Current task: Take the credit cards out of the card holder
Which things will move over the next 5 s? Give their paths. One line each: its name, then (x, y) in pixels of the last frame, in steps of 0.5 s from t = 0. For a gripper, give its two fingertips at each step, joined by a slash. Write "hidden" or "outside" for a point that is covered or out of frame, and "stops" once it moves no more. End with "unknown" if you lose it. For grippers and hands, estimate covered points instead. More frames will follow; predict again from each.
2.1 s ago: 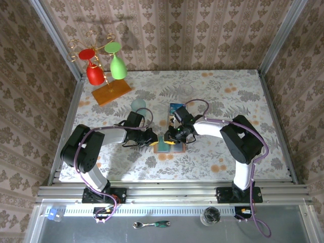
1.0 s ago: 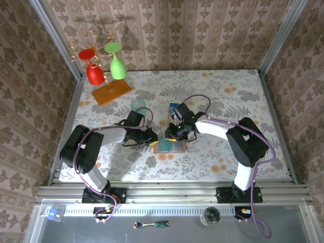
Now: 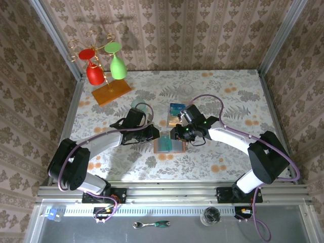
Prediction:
teal credit card: (164, 143) (164, 143) (164, 143) (164, 143) (164, 143) (164, 143) (164, 143) (165, 143) (167, 143) (172, 143) (177, 141)
robot's left gripper: (158, 136)/(160, 136) (161, 134)/(162, 133) (159, 133)/(161, 133) (158, 135)/(160, 134) (159, 138)/(160, 138) (160, 143)/(161, 142) stops
robot's right gripper: (171, 137)/(174, 138) (171, 138)/(174, 138) (171, 139)/(174, 139) (169, 138)/(172, 139) (168, 139)/(171, 140) (167, 138)/(170, 139) (168, 137)/(172, 138) (169, 141)/(172, 143) (169, 143)/(170, 143) (174, 143)/(175, 143) (179, 139)/(180, 139)

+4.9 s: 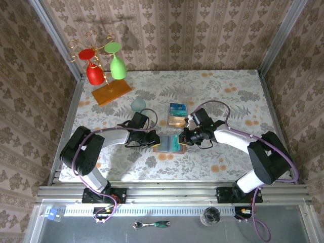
teal credit card: (176, 143) (180, 132) (180, 128) (177, 117) (178, 110) (178, 111) (179, 111) (179, 111) (179, 111) (178, 113) (178, 113)
robot's left gripper: (159, 143)/(160, 143) (159, 135)/(160, 134) (154, 128)/(155, 128) (150, 128)/(151, 127) (149, 129)/(151, 128) (150, 128)/(151, 127) (150, 128)/(151, 128) (150, 130)/(151, 129) stops
robot's right gripper: (179, 142)/(179, 142) (182, 131)/(182, 131) (182, 127)/(182, 127) (180, 119)/(180, 119) (181, 111)/(181, 111) (182, 107)/(182, 107) (181, 109)/(181, 109) (181, 109)/(181, 109) (181, 108)/(181, 108) stops

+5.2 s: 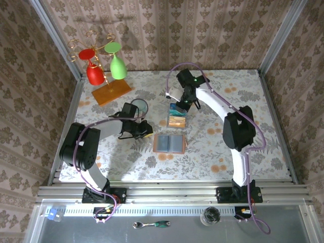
robot's left gripper: (152, 133)/(153, 133) (156, 140)/(157, 139) (155, 141)/(156, 141) (155, 141)/(155, 141) (155, 142)/(155, 142) (155, 142)/(155, 142) (154, 143)/(154, 142) (153, 142)/(154, 141) (158, 139)/(160, 137) (159, 141)/(162, 139) (161, 141)/(164, 140)
robot's right gripper: (179, 110)/(180, 107) (172, 120)/(174, 118) (170, 126)/(171, 126) (166, 138)/(169, 138) (163, 140)/(165, 141) (162, 142)/(165, 143) (165, 142)/(168, 143) (167, 143)/(169, 144) stops

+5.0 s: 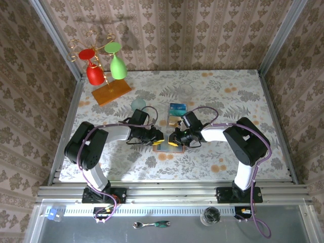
robot's left gripper: (161, 141)/(164, 140) (163, 138)/(166, 137) (170, 136)/(173, 134) (177, 138)/(181, 136) (176, 139)/(181, 137) (167, 128)/(171, 126) (158, 138)/(160, 137) (159, 140)/(159, 140) stops
robot's right gripper: (169, 142)/(170, 142) (169, 138)/(172, 139) (179, 141)/(182, 142) (188, 142)/(191, 143) (188, 142)/(191, 143) (189, 141)/(191, 142) (182, 136)/(185, 136) (168, 140)/(171, 141) (166, 141)/(169, 142) stops

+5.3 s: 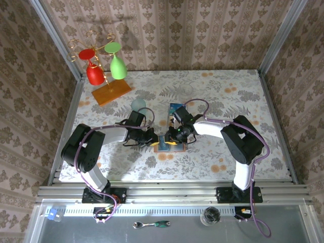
blue credit card: (164, 143) (165, 143) (166, 143) (167, 143) (167, 143) (167, 143) (167, 143) (168, 142) (169, 142) (170, 142) (174, 141)
robot's right gripper: (166, 141)/(169, 142) (168, 142)/(171, 142) (169, 141)/(172, 142) (170, 141)/(173, 141) (170, 139)/(173, 140) (171, 140)/(174, 141) (170, 140)/(173, 141) (170, 141)/(173, 142) (171, 141)/(172, 141) (174, 139)/(175, 140) (177, 137)/(178, 137)

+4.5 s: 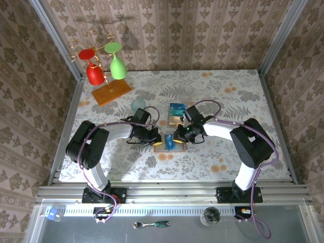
blue credit card: (170, 142) (174, 141) (178, 137) (180, 124) (180, 110) (179, 105) (179, 106) stops
robot's left gripper: (161, 142)/(161, 142) (162, 141)/(162, 141) (162, 137)/(162, 137) (159, 133)/(159, 133) (155, 133)/(156, 133) (154, 135)/(154, 135) (151, 136)/(151, 135) (151, 136)/(151, 136) (155, 138)/(155, 137) (156, 140)/(156, 140) (155, 143)/(155, 143)
robot's right gripper: (174, 139)/(175, 140) (177, 137)/(178, 137) (179, 133)/(179, 133) (183, 123)/(183, 123) (181, 106)/(181, 106) (180, 101)/(180, 101) (180, 104)/(180, 102) (180, 104)/(181, 101) (177, 110)/(179, 108) (172, 120)/(172, 120) (165, 132)/(167, 133)

